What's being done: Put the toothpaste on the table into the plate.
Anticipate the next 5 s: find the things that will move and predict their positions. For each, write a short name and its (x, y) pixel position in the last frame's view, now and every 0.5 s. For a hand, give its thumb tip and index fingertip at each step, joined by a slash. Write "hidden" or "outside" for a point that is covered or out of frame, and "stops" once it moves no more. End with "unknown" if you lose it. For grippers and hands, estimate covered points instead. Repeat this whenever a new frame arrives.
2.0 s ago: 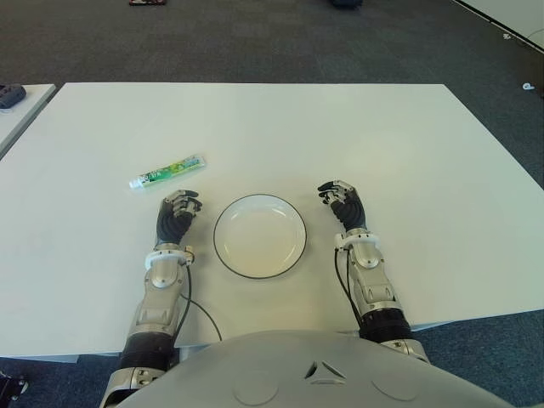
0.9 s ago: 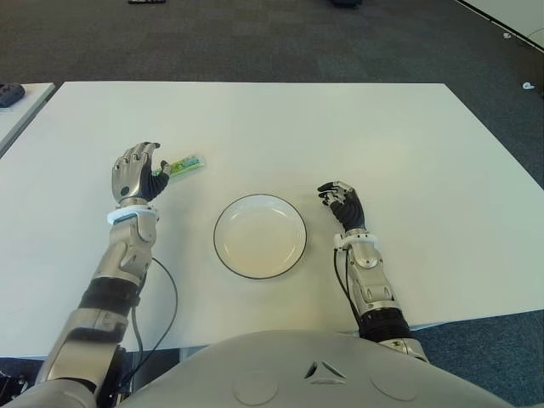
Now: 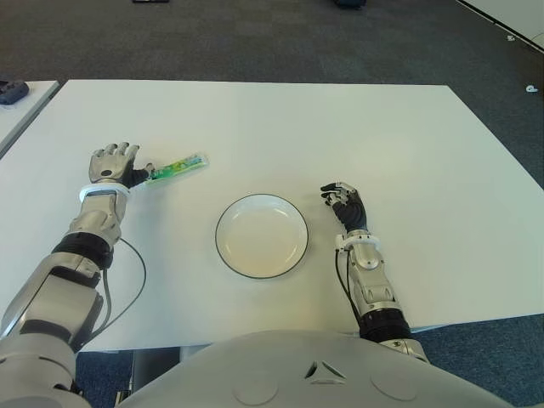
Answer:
green toothpaste tube: (168, 172) (169, 172) (165, 174) (165, 174) (164, 173) (164, 173) (164, 173) (154, 170) (137, 168) (132, 168) (132, 168)
left robot hand: (151, 165)/(138, 147) (155, 173)/(145, 156) (151, 182)/(148, 162) (153, 186)/(155, 164) (161, 186)/(167, 162) (170, 190)/(177, 166) (168, 195)/(178, 169) (161, 191)/(163, 169) (152, 180)/(148, 156) (148, 169)/(141, 146) (145, 163)/(137, 140)

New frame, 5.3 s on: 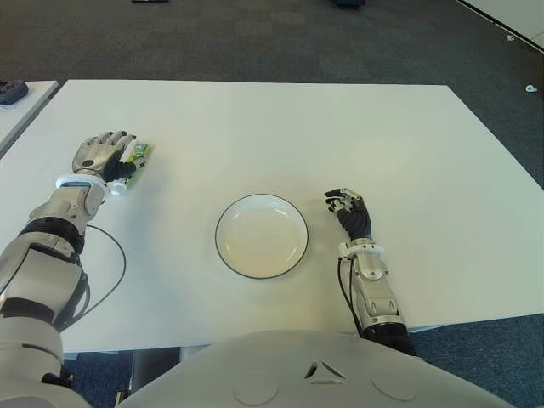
green toothpaste tube: (132, 168) (131, 168) (133, 169) (139, 171) (143, 171) (144, 171) (145, 171) (147, 170) (153, 168) (160, 164) (167, 159)
left robot hand: (143, 160)/(135, 137) (136, 170)/(123, 153) (138, 175)/(119, 164) (152, 178)/(125, 168) (163, 184)/(130, 170) (168, 185)/(132, 168) (169, 185)/(133, 168) (171, 184)/(138, 169) (171, 180)/(145, 170) (167, 176)/(149, 168) (163, 172)/(153, 165)

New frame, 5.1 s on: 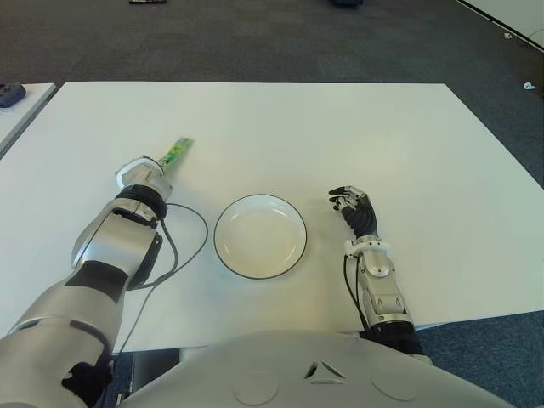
green toothpaste tube: (168, 159) (182, 160) (184, 160) (186, 159) (198, 153) (205, 152) (211, 151) stops
left robot hand: (162, 172)/(154, 165) (160, 172)/(153, 164) (160, 172)/(153, 164) (161, 172)/(155, 163) (167, 167)/(164, 159) (178, 151)/(181, 147) (191, 136)/(198, 136) (194, 136)/(201, 137) (201, 143)/(200, 135) (211, 154)/(197, 136) (216, 163)/(197, 144)

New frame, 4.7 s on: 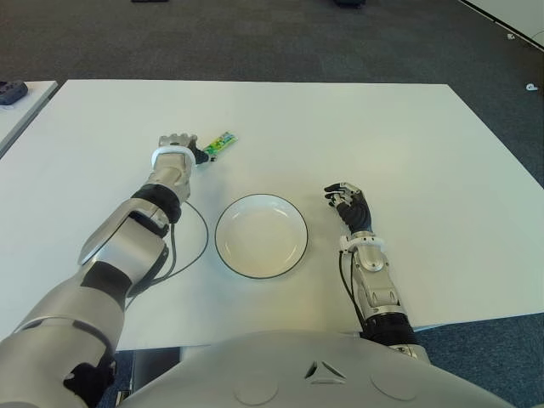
left robot hand: (214, 159)/(196, 139) (217, 166)/(198, 148) (218, 173)/(199, 156) (217, 174)/(198, 157) (215, 174)/(199, 157) (212, 173)/(199, 156) (199, 169)/(194, 156) (196, 164)/(193, 154) (196, 164)/(192, 154) (195, 164)/(192, 154) (195, 152)/(193, 142)

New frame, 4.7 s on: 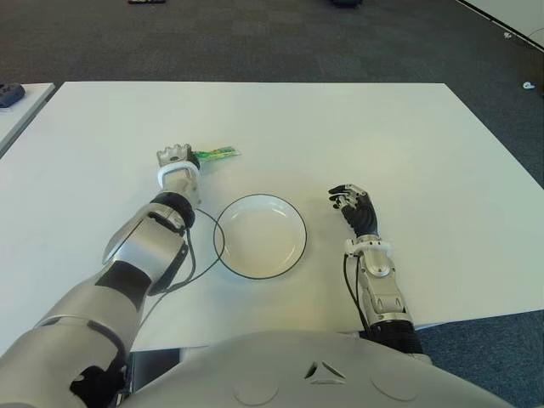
green toothpaste tube: (206, 156) (211, 137) (222, 130) (242, 141) (268, 174) (266, 221) (265, 237) (266, 247) stops
white plate with dark rim: (261, 236) (261, 236) (261, 236) (261, 236) (261, 236) (261, 236) (263, 242) (266, 249) stops
left robot hand: (194, 162)/(190, 153) (196, 145)/(195, 134) (203, 137)/(205, 126) (218, 143)/(223, 132) (238, 167)/(250, 158) (245, 204)/(259, 196) (246, 217)/(260, 211) (247, 225)/(262, 220) (246, 235)/(268, 217) (244, 244)/(276, 212) (245, 243)/(281, 208)

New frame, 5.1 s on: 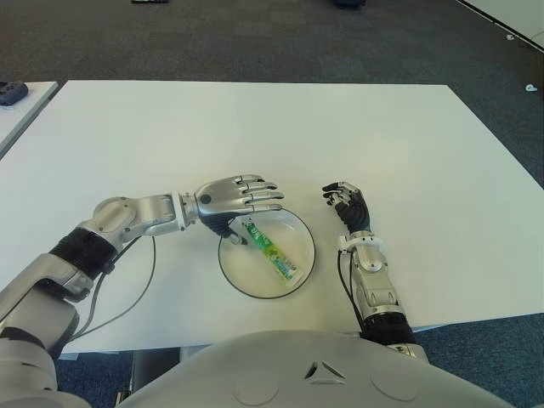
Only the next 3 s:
left robot hand: (246, 242)/(281, 207) (250, 204)/(270, 158) (235, 141)/(230, 110) (206, 143)/(211, 141) (211, 156)/(217, 156) (213, 167)/(218, 167) (214, 178)/(220, 178)
right robot hand: (332, 196)/(322, 189) (332, 194)/(322, 188) (332, 194)/(322, 188) (333, 193)/(324, 186) (336, 189)/(326, 182) stops

